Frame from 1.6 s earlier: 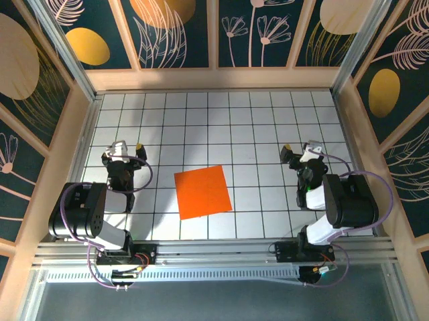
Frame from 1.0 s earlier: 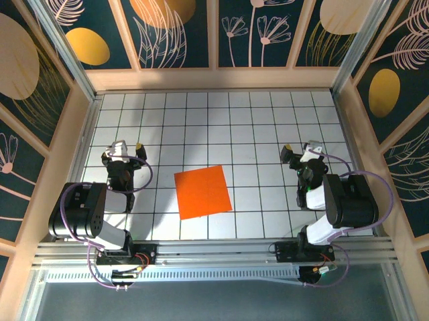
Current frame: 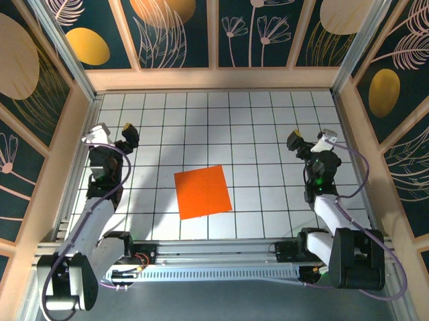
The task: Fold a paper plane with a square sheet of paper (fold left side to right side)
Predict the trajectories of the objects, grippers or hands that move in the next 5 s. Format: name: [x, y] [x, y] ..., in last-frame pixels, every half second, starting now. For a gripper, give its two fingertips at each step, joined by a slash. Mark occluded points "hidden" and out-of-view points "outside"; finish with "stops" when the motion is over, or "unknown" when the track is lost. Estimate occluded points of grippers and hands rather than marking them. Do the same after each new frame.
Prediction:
orange square paper: [203, 192] [204, 191] [205, 190] [211, 183] [219, 174] [220, 173] [220, 173] [220, 173] [220, 172] [221, 170] [221, 169]
robot's left gripper: [104, 134]/[127, 125] [165, 168]/[182, 161] [196, 185]/[212, 180] [209, 176]/[223, 174] [217, 166]/[231, 166] [217, 166]/[232, 164] [216, 163]/[231, 161] [201, 181]/[210, 179] stops
robot's right gripper: [296, 131]/[318, 137] [279, 138]/[295, 145] [273, 137]/[290, 144] [273, 139]/[291, 146] [273, 140]/[292, 146] [273, 140]/[291, 146] [261, 138]/[278, 142] [233, 153]/[251, 152] [226, 159]/[245, 155] [224, 162]/[243, 157] [223, 166]/[237, 162]

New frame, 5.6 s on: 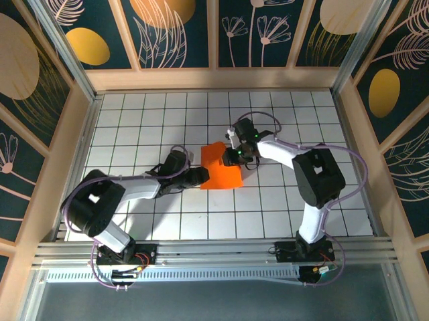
orange square paper: [221, 166] [232, 145] [223, 141] [217, 143] [216, 151] [214, 163] [213, 167] [214, 167] [218, 166] [222, 165] [223, 166]
robot's left gripper: [199, 179]/[208, 176] [180, 158]/[192, 153] [190, 142]/[197, 144] [200, 139]/[200, 139] [203, 148]/[203, 148] [199, 164]/[199, 164] [198, 165]/[201, 163] [198, 164]/[205, 161] [207, 159]/[215, 155] [214, 163]/[222, 159] [215, 162]/[223, 158]
robot's right gripper: [225, 163]/[230, 162] [232, 145]/[235, 144] [225, 141]/[226, 139] [223, 139]/[224, 138] [239, 136]/[246, 136] [243, 153]/[245, 153] [236, 165]/[237, 165] [237, 168]/[237, 168] [237, 168]/[237, 168] [237, 168]/[237, 168] [237, 158]/[241, 159]

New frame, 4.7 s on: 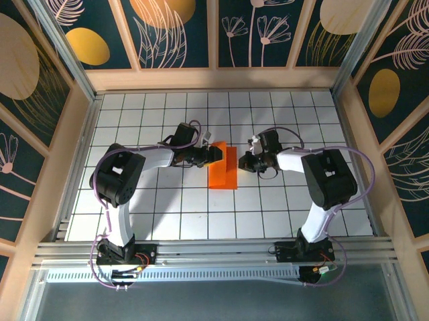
robot's left gripper: [215, 162]/[223, 158] [216, 161]/[222, 159] [216, 161]/[221, 159] [215, 160]/[222, 158] [206, 154]/[216, 151] [210, 166]/[220, 163] stops
robot's right gripper: [238, 166]/[238, 166] [234, 157]/[238, 159] [226, 161]/[231, 164] [227, 163]/[227, 163] [232, 167]/[232, 167] [234, 166]/[234, 166] [234, 167]/[235, 167] [245, 154]/[251, 157] stops

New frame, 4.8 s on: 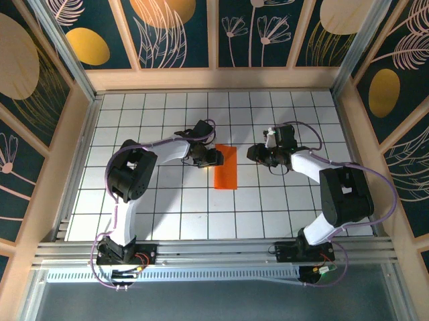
robot's left gripper: [211, 166]/[220, 165] [211, 166]/[221, 165] [211, 166]/[221, 165] [211, 166]/[221, 165] [211, 166]/[221, 165] [211, 165]/[222, 164] [214, 154]/[222, 153] [225, 164]/[226, 164] [217, 168]/[218, 168] [208, 168]/[208, 168] [222, 164]/[222, 164]
robot's right gripper: [247, 155]/[253, 158] [247, 156]/[252, 158] [246, 156]/[250, 158] [241, 164]/[241, 164] [234, 171]/[234, 171] stops

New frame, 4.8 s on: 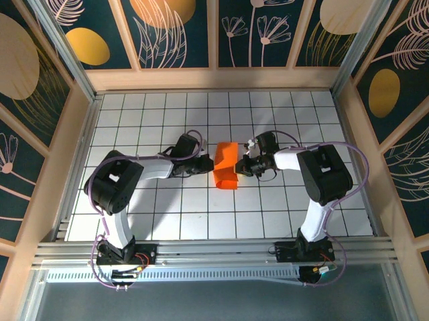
robot's left gripper: [213, 167]/[213, 167] [221, 168]/[221, 168] [221, 168]/[221, 168] [221, 168]/[221, 168] [220, 169]/[220, 169] [213, 180]/[213, 180] [217, 169]/[217, 169] [222, 174]/[222, 174] [221, 177]/[221, 177] [219, 185]/[219, 185] [219, 188]/[219, 188]
robot's right gripper: [235, 172]/[235, 173] [235, 173]/[235, 173] [235, 170]/[235, 170] [224, 160]/[224, 160] stops

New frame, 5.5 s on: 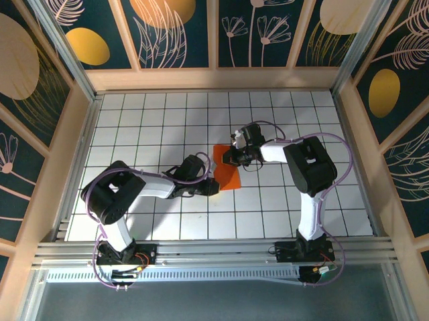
robot's left gripper: [219, 190]/[219, 190] [214, 195]/[214, 195] [217, 173]/[217, 173] [220, 179]/[220, 179] [220, 179]/[220, 179] [220, 178]/[220, 178] [217, 169]/[217, 169] [218, 163]/[218, 163] [216, 162]/[216, 162] [212, 159]/[212, 159] [202, 151]/[202, 151]
robot's right gripper: [223, 162]/[223, 162] [223, 162]/[223, 162] [223, 162]/[223, 162] [223, 162]/[223, 162] [225, 155]/[225, 155] [228, 179]/[228, 179] stops

